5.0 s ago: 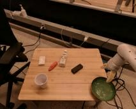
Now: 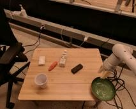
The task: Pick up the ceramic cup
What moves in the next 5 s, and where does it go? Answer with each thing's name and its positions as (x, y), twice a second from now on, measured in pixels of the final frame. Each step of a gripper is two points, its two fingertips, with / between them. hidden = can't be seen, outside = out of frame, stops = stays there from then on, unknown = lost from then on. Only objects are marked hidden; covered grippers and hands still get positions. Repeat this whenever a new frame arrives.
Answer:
robot's right gripper: (103, 80)/(99, 71) (97, 77)/(92, 64) (82, 71)/(79, 61) (79, 71)/(77, 64) (79, 72)/(76, 65) (75, 76)/(71, 69) (74, 76)/(70, 66) (68, 77)/(61, 64) (54, 76)/(48, 67) (55, 76)/(50, 69) (53, 78)/(48, 70)

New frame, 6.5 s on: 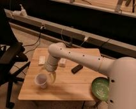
white cup: (41, 81) (41, 81) (41, 82) (42, 82) (42, 82) (42, 83) (42, 83) (42, 83) (42, 83) (44, 83) (45, 83)
robot's right gripper: (51, 83)/(41, 72) (52, 87)/(41, 76) (53, 91)/(42, 82) (50, 91)/(43, 85) (50, 88)/(43, 82) (51, 89)/(44, 83) (52, 90)/(42, 81) (51, 89)/(38, 79) (51, 91)/(38, 81) (54, 92)/(42, 82) (51, 90)/(46, 86)

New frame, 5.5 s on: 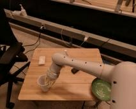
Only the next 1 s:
white cup: (44, 83) (39, 75) (38, 73)
robot's right gripper: (48, 86)/(47, 85) (45, 78)/(44, 77) (46, 78)/(42, 74)

